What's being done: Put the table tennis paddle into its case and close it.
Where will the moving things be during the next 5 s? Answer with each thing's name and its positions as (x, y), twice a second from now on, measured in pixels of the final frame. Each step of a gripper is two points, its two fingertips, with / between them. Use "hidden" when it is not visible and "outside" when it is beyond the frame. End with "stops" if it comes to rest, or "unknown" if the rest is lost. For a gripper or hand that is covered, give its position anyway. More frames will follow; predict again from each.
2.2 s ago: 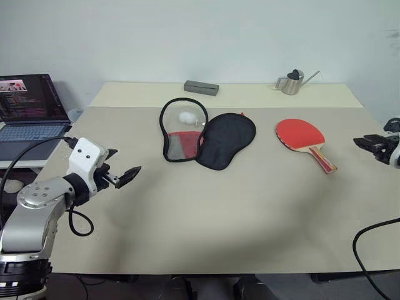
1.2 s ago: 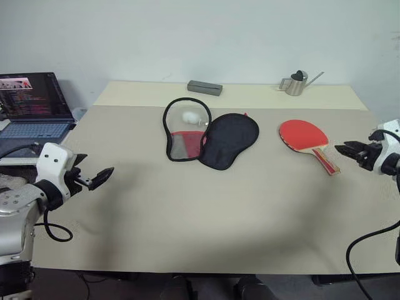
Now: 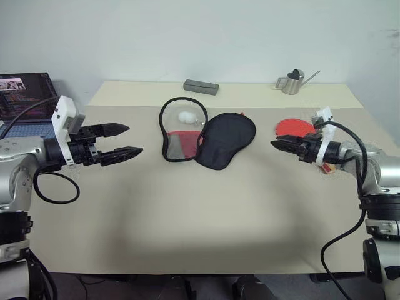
red and black paddle case: (207, 135) (207, 135) (206, 134) (205, 133) (207, 136) (216, 143) (226, 146) (229, 146) stops
white plush zipper charm: (188, 118) (188, 118) (187, 117) (185, 117) (185, 118) (188, 119) (196, 120) stops
left gripper: (130, 128)/(143, 149) (132, 128)/(145, 150) (137, 129)/(149, 151) (147, 137)/(156, 160) (160, 150)/(167, 175) (171, 153)/(177, 181) (180, 156)/(184, 184) (183, 157)/(186, 185) (184, 156)/(188, 184) (186, 156)/(190, 183) (193, 151)/(197, 179)
right gripper: (276, 137)/(270, 142) (246, 149)/(243, 152) (226, 151)/(226, 154) (226, 150)/(227, 153) (237, 153)/(237, 156) (253, 157)/(253, 160) (264, 162)/(264, 165) (271, 158)/(271, 160) (275, 153)/(274, 155) (292, 133)/(291, 134) (301, 140)/(295, 144)

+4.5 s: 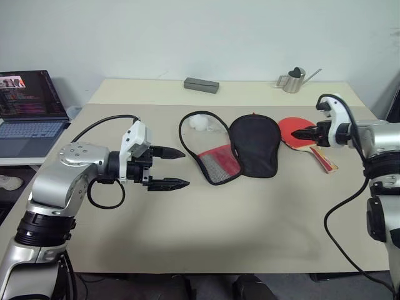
red table tennis paddle: (303, 139) (303, 139) (303, 139) (302, 138) (307, 137) (318, 126) (292, 121) (263, 127) (253, 133) stops
left gripper: (186, 156)/(190, 183) (193, 151)/(197, 179) (199, 146)/(203, 174) (202, 144)/(205, 172) (202, 143)/(206, 171) (197, 135)/(202, 163) (177, 127)/(186, 153) (165, 126)/(176, 151) (165, 129)/(176, 153) stops
right gripper: (292, 133)/(291, 134) (301, 140)/(295, 144) (311, 148)/(298, 154) (315, 152)/(304, 157) (320, 153)/(313, 156) (329, 144)/(322, 147) (302, 139)/(295, 142) (272, 145)/(264, 148) (261, 151)/(253, 153) (258, 150)/(250, 153) (257, 151)/(249, 153)

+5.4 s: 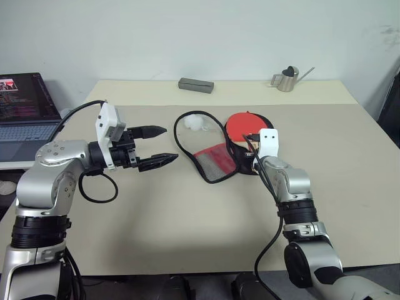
red table tennis paddle: (248, 134) (248, 135) (249, 135) (248, 137) (248, 137) (248, 137) (251, 137) (255, 137) stops
red and black paddle case: (226, 146) (226, 146) (226, 146) (226, 146) (226, 146) (226, 146) (229, 145) (232, 145) (238, 143) (251, 137) (258, 142)
white plush zipper charm: (195, 122) (195, 122) (195, 122) (195, 122) (195, 122) (195, 122) (198, 121) (202, 120) stops
left gripper: (167, 130)/(179, 155) (167, 130)/(179, 155) (167, 130)/(179, 155) (165, 130)/(177, 154) (153, 129)/(168, 148) (142, 128)/(159, 142) (159, 133)/(169, 141) (175, 137)/(181, 141) (194, 136)/(199, 137) (222, 124)/(227, 127) (249, 132)/(255, 135)
right gripper: (254, 152)/(246, 154) (257, 152)/(245, 154) (259, 150)/(245, 153) (262, 142)/(247, 146) (266, 132)/(252, 139) (271, 121)/(258, 131) (275, 121)/(264, 133) (281, 119)/(271, 133) (290, 120)/(279, 133) (312, 121)/(301, 136) (329, 120)/(316, 136)

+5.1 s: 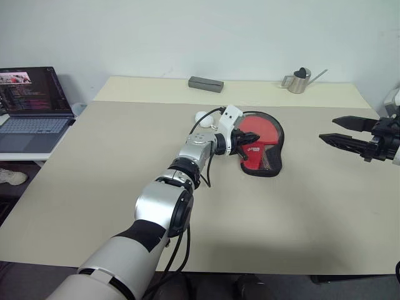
red table tennis paddle: (257, 137) (256, 137) (255, 137) (254, 137) (252, 137) (249, 137) (247, 140) (246, 147) (246, 169) (249, 190) (247, 206)
red and black paddle case: (259, 142) (258, 142) (256, 142) (256, 142) (254, 142) (251, 142) (249, 145) (247, 152) (247, 175) (250, 198) (249, 215)
white plush zipper charm: (204, 120) (204, 120) (203, 120) (202, 120) (201, 120) (198, 121) (197, 121) (199, 123) (212, 134) (220, 149) (219, 160)
left gripper: (254, 134)/(260, 137) (226, 122)/(233, 134) (201, 115)/(209, 134) (193, 119)/(201, 139) (195, 118)/(203, 138) (199, 119)/(206, 139) (193, 136)/(198, 156) (189, 154)/(192, 176) (198, 180)/(196, 205) (204, 196)/(200, 225) (210, 208)/(204, 239)
right gripper: (332, 120)/(319, 136) (311, 124)/(299, 136) (290, 133)/(279, 140) (275, 146)/(269, 148) (264, 149)/(265, 152) (258, 150)/(259, 153) (255, 154)/(257, 157) (253, 162)/(255, 165) (257, 186)/(258, 190) (261, 212)/(262, 216) (260, 232)/(261, 236)

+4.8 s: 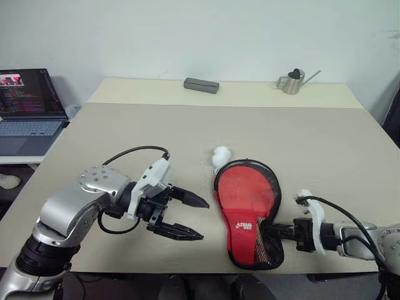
red table tennis paddle: (248, 203) (246, 211) stops
red and black paddle case: (249, 212) (248, 221) (249, 221) stops
white plush zipper charm: (221, 157) (217, 164) stops
left gripper: (209, 207)/(204, 238) (211, 211)/(205, 241) (208, 201)/(205, 230) (195, 185)/(197, 210) (161, 169)/(168, 189) (165, 157)/(175, 174) (176, 155)/(186, 169) (187, 154)/(198, 168) (198, 151)/(209, 163) (206, 155)/(216, 167) (213, 159)/(223, 170)
right gripper: (261, 228)/(262, 232) (258, 238)/(259, 241) (273, 207)/(270, 218) (277, 184)/(273, 209) (262, 172)/(257, 202) (247, 173)/(242, 200) (241, 179)/(236, 204) (240, 183)/(235, 207) stops

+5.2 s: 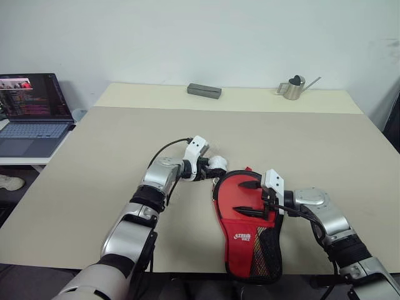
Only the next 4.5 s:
white plush zipper charm: (217, 166) (220, 161) (223, 157) (230, 155) (235, 152) (243, 146) (257, 146) (262, 151) (264, 163) (228, 146)
left gripper: (216, 161)/(226, 172) (218, 159)/(227, 167) (220, 155)/(228, 161) (228, 153)/(234, 159) (233, 150)/(240, 156) (241, 145)/(247, 151) (254, 146)/(260, 152) (259, 151)/(264, 157) (261, 162)/(266, 169) (223, 140)/(232, 151)
right gripper: (238, 184)/(233, 208) (238, 184)/(232, 207) (238, 183)/(231, 206) (238, 183)/(231, 206) (239, 185)/(232, 208) (239, 188)/(232, 212) (238, 190)/(231, 215) stops

